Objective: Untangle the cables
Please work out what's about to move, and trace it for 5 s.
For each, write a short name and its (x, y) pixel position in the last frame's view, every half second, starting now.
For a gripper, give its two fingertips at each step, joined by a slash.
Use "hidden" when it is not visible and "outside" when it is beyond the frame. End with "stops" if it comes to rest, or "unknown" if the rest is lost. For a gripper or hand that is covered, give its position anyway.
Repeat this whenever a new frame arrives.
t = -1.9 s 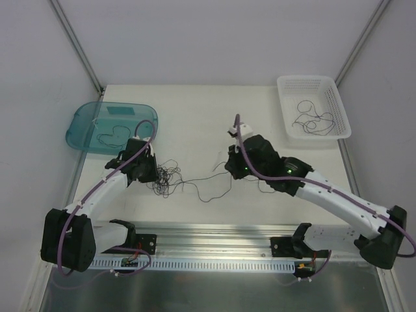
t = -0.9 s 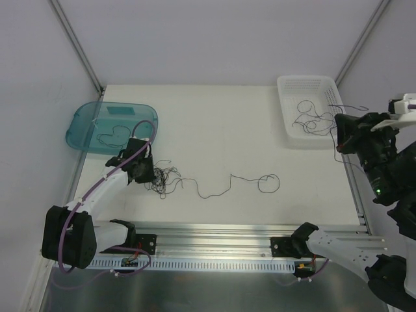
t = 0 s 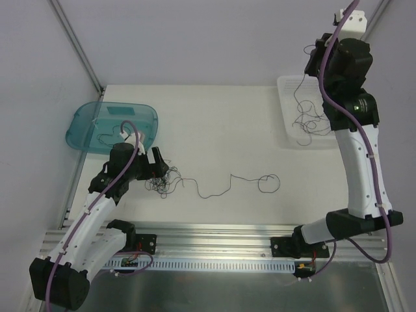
thin black cable: (303, 96) (318, 68) (310, 89) (302, 115) (302, 116) (302, 116) (302, 116) (302, 116) (302, 116) stops
robot's left gripper: (147, 168)/(168, 166) (149, 170)/(169, 168) (149, 171)/(170, 169) (149, 171)/(170, 169) (150, 172)/(171, 170) (151, 173)/(171, 170) (152, 174)/(172, 172) stops
robot's right gripper: (315, 51)/(315, 51) (356, 28)/(356, 28) (338, 51)/(338, 51) (315, 78)/(330, 86) (280, 92)/(296, 94) (265, 105)/(277, 108) (266, 100)/(275, 104) (271, 101)/(273, 102) (275, 100)/(275, 100) (304, 89)/(309, 94) (279, 101)/(297, 110)

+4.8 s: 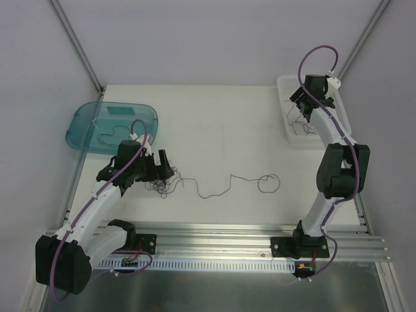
tangle of black cables: (162, 180) (162, 180) (164, 179) (170, 178) (178, 178) (188, 176) (199, 174) (209, 171) (213, 169) (217, 163) (232, 160)
robot's left gripper: (154, 174)/(173, 172) (154, 175)/(174, 173) (151, 178)/(164, 175) (168, 176)/(169, 176) (178, 176)/(178, 176) (182, 175)/(182, 174) (176, 172)/(188, 168) (182, 179)/(197, 184) (190, 172)/(203, 182) (201, 170)/(201, 170) (191, 177)/(191, 178)
robot's right gripper: (298, 99)/(310, 110) (237, 139)/(256, 141) (196, 187)/(211, 181) (193, 195)/(207, 190) (183, 188)/(194, 183) (186, 184)/(187, 184) (211, 174)/(211, 174) (216, 172)/(216, 172) (216, 171)/(216, 171) (219, 169)/(219, 169) (247, 152)/(247, 152)

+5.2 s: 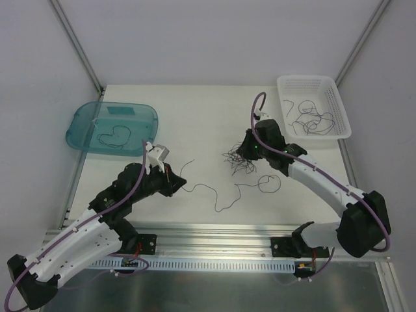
thin black cable: (234, 187) (236, 188) (240, 189) (243, 191) (246, 188) (253, 176) (261, 165) (272, 151) (290, 131) (309, 111) (310, 110)
tangle of black cables: (240, 159) (216, 158) (213, 155) stops
robot's left gripper: (186, 180)/(186, 180) (193, 181)/(193, 181) (210, 179)/(211, 179) (214, 183)/(215, 183) (215, 177)/(215, 177) (212, 171)/(213, 172) (194, 154)/(213, 159) (168, 145)/(190, 151) (163, 155)/(184, 162) (163, 158)/(184, 166) (163, 161)/(184, 169)
robot's right gripper: (237, 151)/(237, 151) (215, 164)/(226, 162) (233, 184)/(252, 182) (225, 199)/(244, 196) (225, 201)/(237, 197) (234, 196)/(234, 196) (252, 163)/(252, 163) (292, 101)/(292, 101) (320, 58)/(320, 58) (314, 88)/(318, 90) (303, 99)/(319, 107)

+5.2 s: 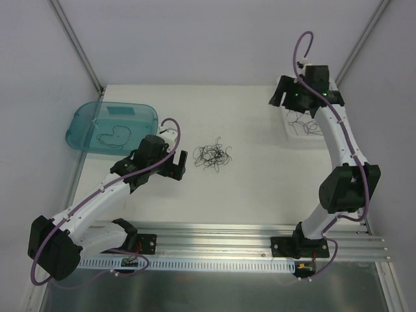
tangle of black cables: (213, 155) (213, 155) (206, 161) (207, 168) (208, 174) (210, 178) (211, 176) (208, 178) (207, 187) (209, 195) (208, 197)
robot's left gripper: (163, 161)/(184, 169) (163, 161)/(184, 170) (162, 161)/(183, 169) (171, 160)/(190, 169) (190, 178)/(205, 187) (196, 179)/(196, 179) (172, 175)/(172, 175) (159, 180)/(159, 180) (160, 187)/(164, 186) (174, 167)/(193, 166) (167, 184)/(186, 181)
robot's right gripper: (271, 103)/(286, 107) (215, 154)/(228, 152) (216, 161)/(216, 161) (217, 162)/(217, 162) (215, 171)/(215, 171) (226, 172)/(226, 172) (271, 168)/(271, 168) (279, 170)/(279, 170) (266, 174)/(267, 174) (247, 182)/(265, 179) (212, 193)/(224, 178)

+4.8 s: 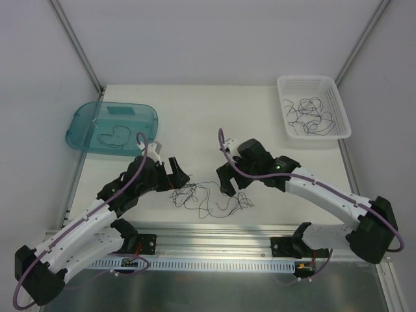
tangle of black cables: (208, 197) (208, 197) (210, 191) (214, 185) (210, 187) (209, 188) (224, 175) (232, 164) (229, 174) (221, 194) (222, 196)
robot's left gripper: (169, 179)/(189, 177) (166, 187)/(185, 184) (166, 191)/(185, 187) (172, 192)/(192, 188) (185, 188)/(198, 185) (193, 178)/(193, 178) (158, 154)/(158, 154) (140, 148)/(141, 148) (157, 166)/(157, 166) (180, 195)/(183, 195) (179, 172)/(195, 176)
robot's right gripper: (221, 190)/(237, 177) (204, 191)/(213, 179) (209, 180)/(209, 180) (219, 183)/(219, 183) (212, 181)/(212, 181) (214, 184)/(214, 184) (255, 166)/(255, 166) (276, 153)/(276, 153) (259, 168)/(268, 169) (229, 186)/(247, 181) (227, 180)/(247, 180)

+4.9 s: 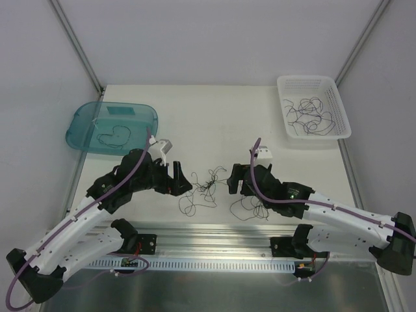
tangle of black cables: (222, 196) (222, 196) (222, 196) (220, 198) (218, 197) (216, 195) (214, 193) (216, 196) (217, 199) (214, 184) (200, 165)
robot's left gripper: (176, 181)/(192, 186) (191, 177)/(204, 179) (200, 186)/(207, 187) (204, 189)/(205, 189) (204, 190)/(204, 190) (203, 191)/(204, 191) (193, 183)/(193, 183) (189, 182)/(199, 183) (203, 194)/(208, 195) (196, 170)/(196, 170) (179, 151)/(180, 151)
robot's right gripper: (228, 180)/(248, 179) (221, 182)/(234, 184) (212, 184)/(221, 187) (210, 184)/(216, 186) (210, 182)/(212, 182) (206, 182)/(207, 182) (220, 181)/(220, 181) (220, 182)/(220, 182) (217, 182)/(217, 182) (237, 171)/(237, 171) (265, 155)/(271, 155)

